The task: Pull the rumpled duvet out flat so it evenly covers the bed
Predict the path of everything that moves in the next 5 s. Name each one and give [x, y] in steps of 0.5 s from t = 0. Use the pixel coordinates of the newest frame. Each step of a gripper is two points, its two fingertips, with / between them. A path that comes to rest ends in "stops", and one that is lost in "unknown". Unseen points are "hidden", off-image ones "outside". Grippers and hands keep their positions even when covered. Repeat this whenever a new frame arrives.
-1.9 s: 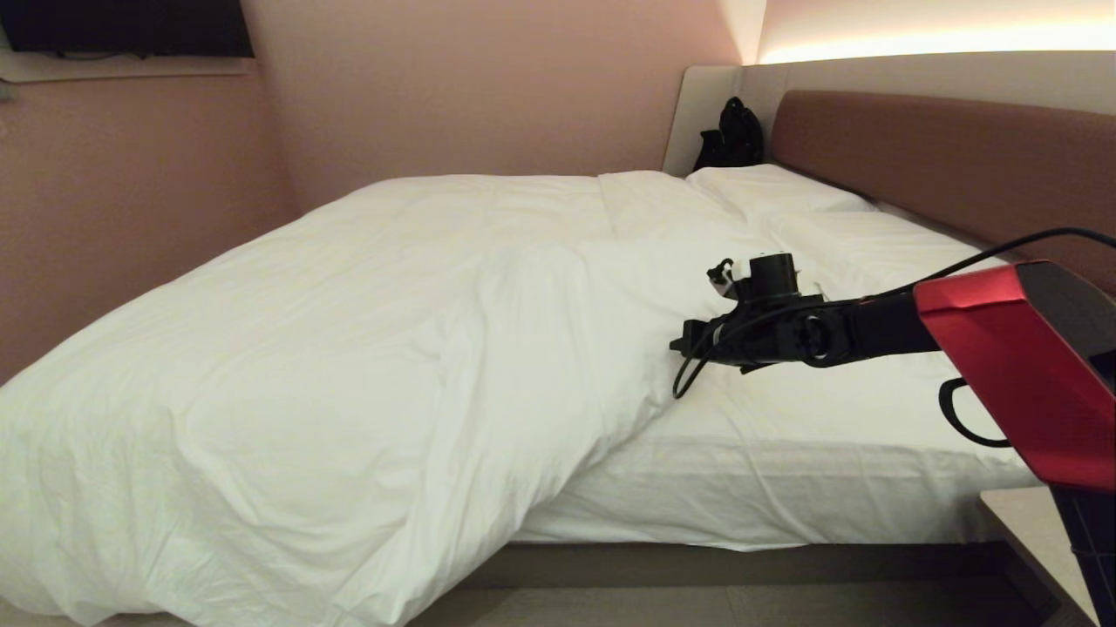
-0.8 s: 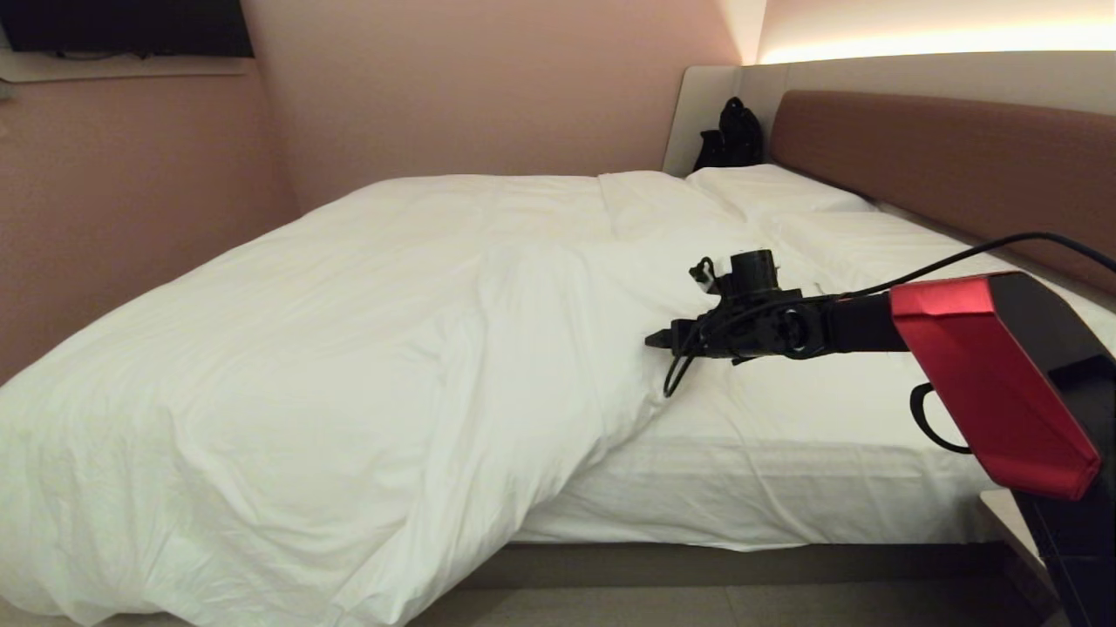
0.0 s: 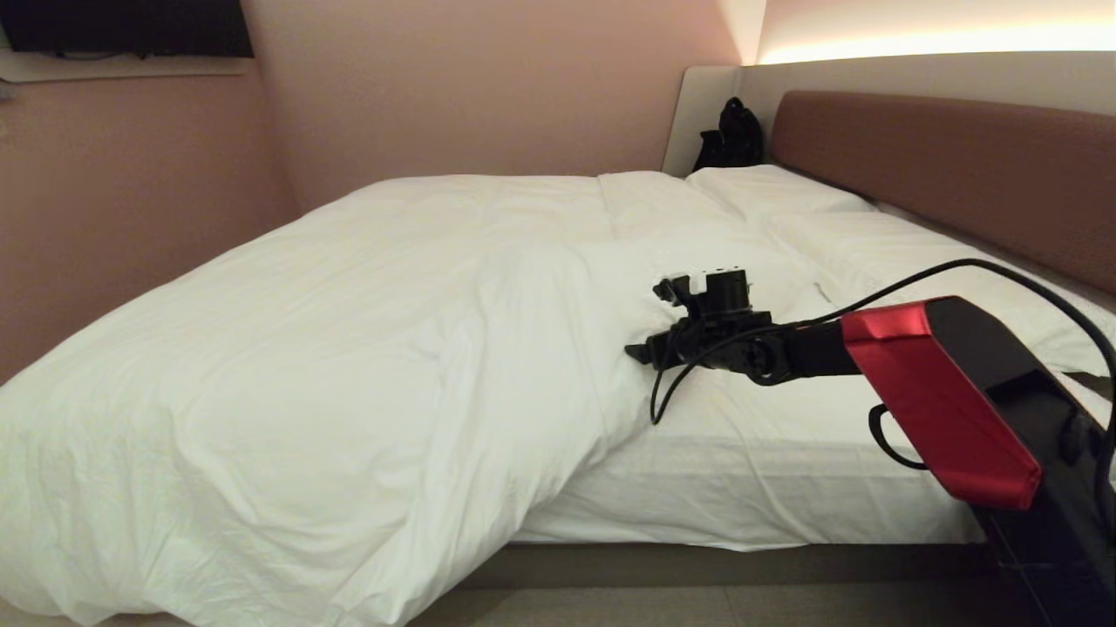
robot's right gripper: [627, 349]/[678, 332] [626, 379]/[673, 356] [635, 389]/[671, 371] [651, 379]/[663, 374] [658, 369]/[663, 367] [674, 354]/[675, 353] [724, 372]/[724, 372] [727, 395]/[727, 395] [716, 405]/[730, 401] [697, 359]/[737, 348] [650, 303]/[701, 290]

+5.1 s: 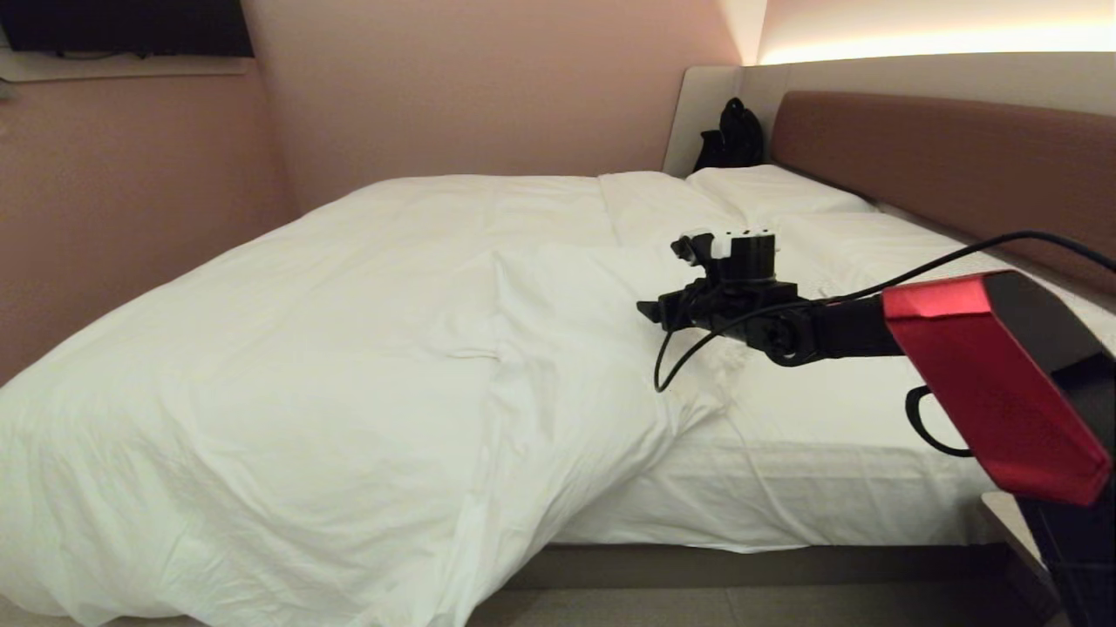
white duvet: [391, 383] [391, 383] [391, 383] [391, 383] [391, 383] [391, 383] [392, 383] [394, 383] [400, 385] [407, 389] [412, 393]
robot's right gripper: [645, 303]/[695, 290] [627, 332]/[679, 316] [629, 321]/[683, 304] [624, 350]/[675, 332] [636, 350]/[664, 341] [651, 343]/[652, 343] [671, 342]/[672, 342] [710, 347]/[711, 347] [746, 367]/[746, 367] [765, 429]/[766, 428] [755, 428]/[758, 427]

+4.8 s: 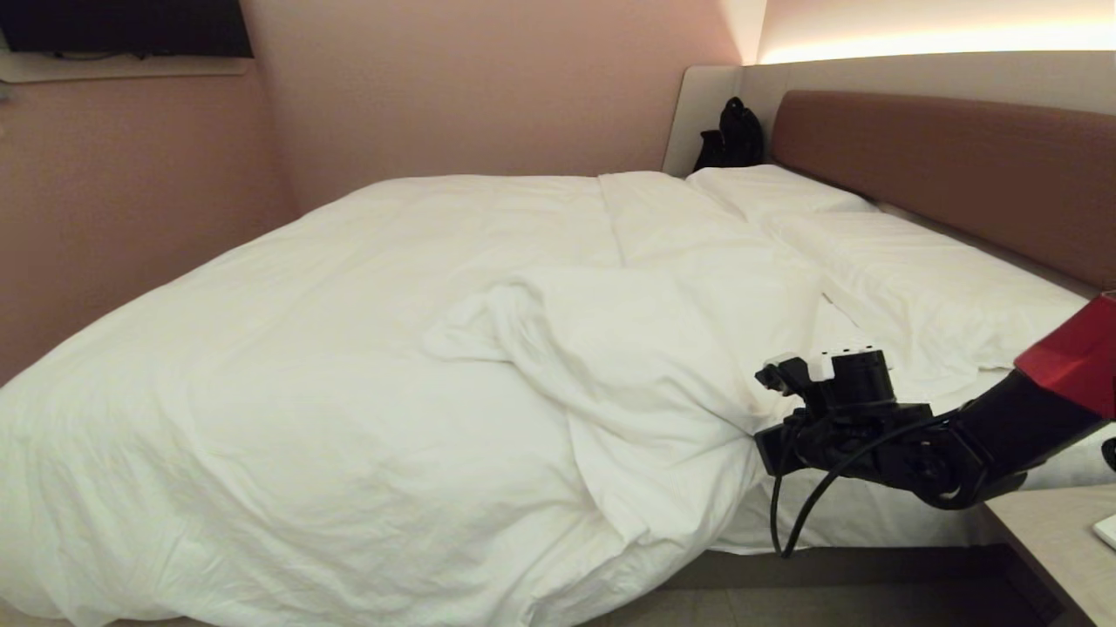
robot's right gripper: [760, 436]/[760, 436] [742, 425]/[770, 415] [754, 366]/[810, 348] [783, 276]/[830, 262] [760, 202]/[760, 202] [713, 228]/[714, 228] [686, 268]/[686, 268] [667, 286]/[667, 286] [657, 300]/[657, 300] [651, 308]/[651, 308] [650, 311]/[650, 311]

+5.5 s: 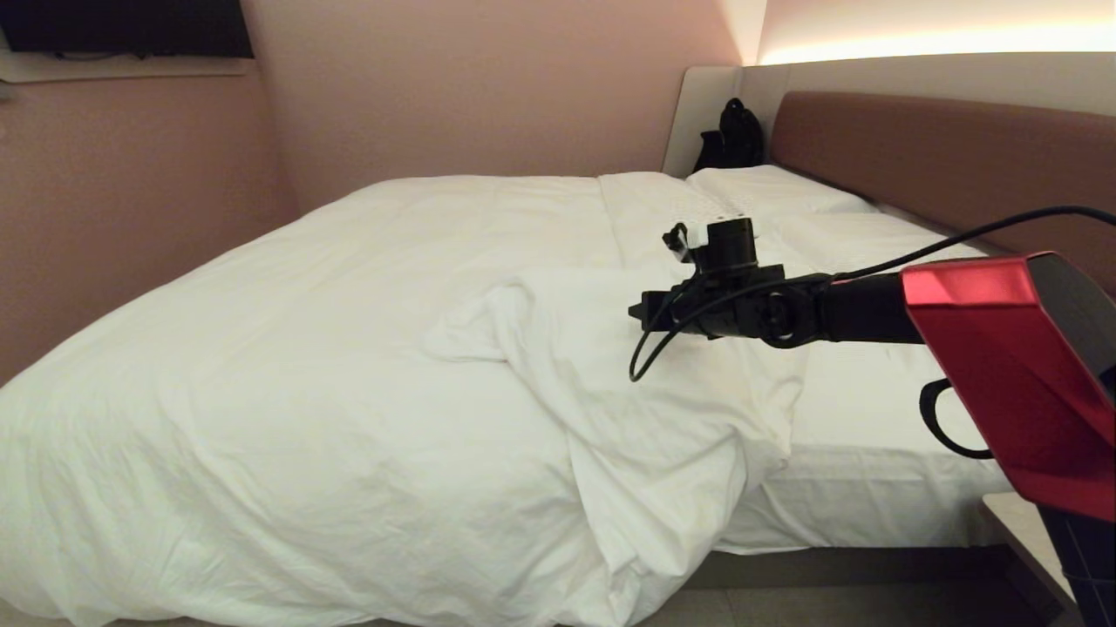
robot's right gripper: [631, 310]/[663, 310] [617, 309]/[665, 309] [607, 321]/[660, 318] [614, 352]/[667, 341] [619, 369]/[670, 356] [632, 365]/[657, 358] [644, 361]/[644, 361] [649, 355]/[650, 355] [658, 340]/[658, 339] [685, 328]/[686, 328] [715, 333]/[715, 333]

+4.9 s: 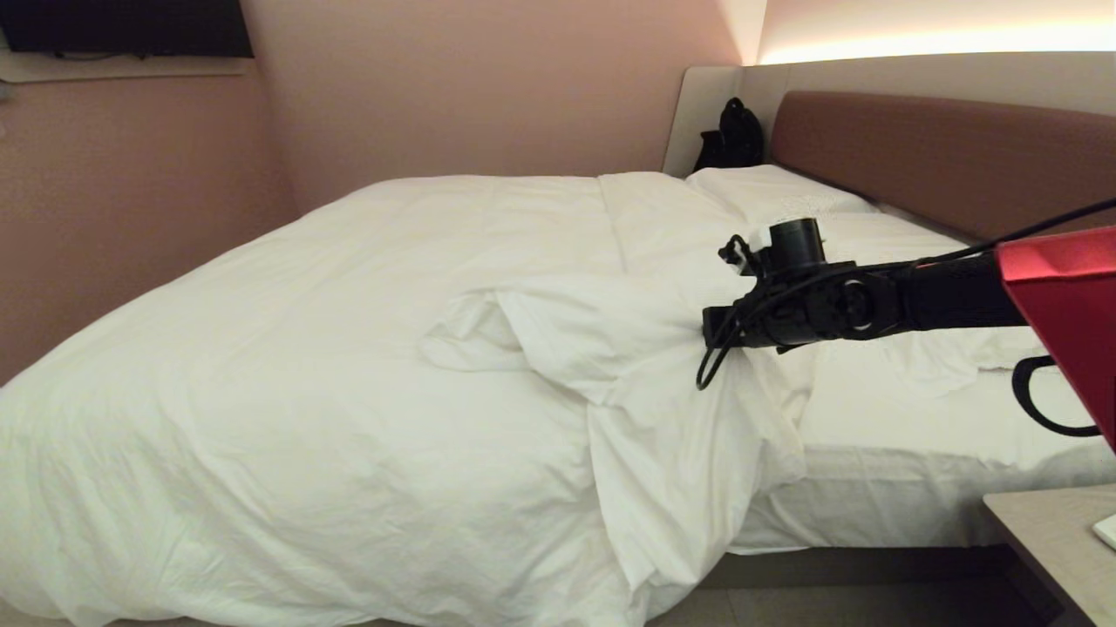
robot's right gripper: [712, 332]/[712, 332] [730, 356]/[731, 356] [742, 375]/[742, 375] [742, 384]/[742, 384] [726, 377]/[762, 374] [720, 341]/[777, 338] [731, 311]/[771, 310] [747, 296]/[747, 296] [725, 286]/[726, 286] [711, 291]/[711, 291] [694, 299]/[694, 299]

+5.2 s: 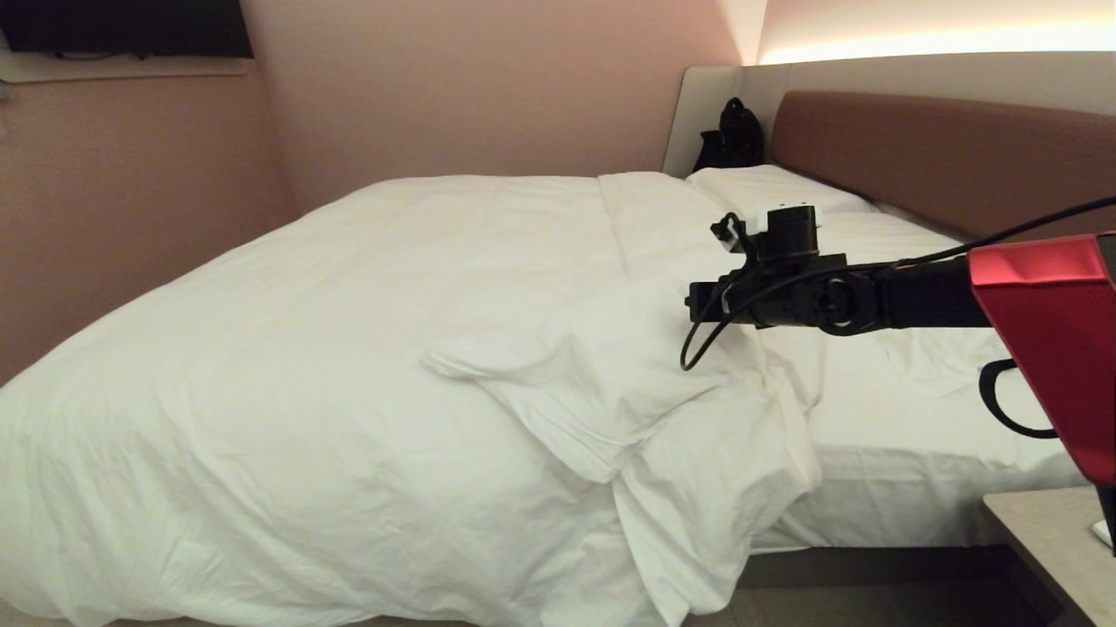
robot's right gripper: [691, 301]/[691, 301] [668, 307]/[668, 307] [634, 317]/[634, 317] [595, 356]/[627, 338] [589, 402]/[633, 362] [596, 457]/[636, 401] [600, 467]/[639, 408] [604, 453]/[641, 403] [626, 428]/[626, 428] [627, 424]/[627, 423] [638, 400]/[638, 400]

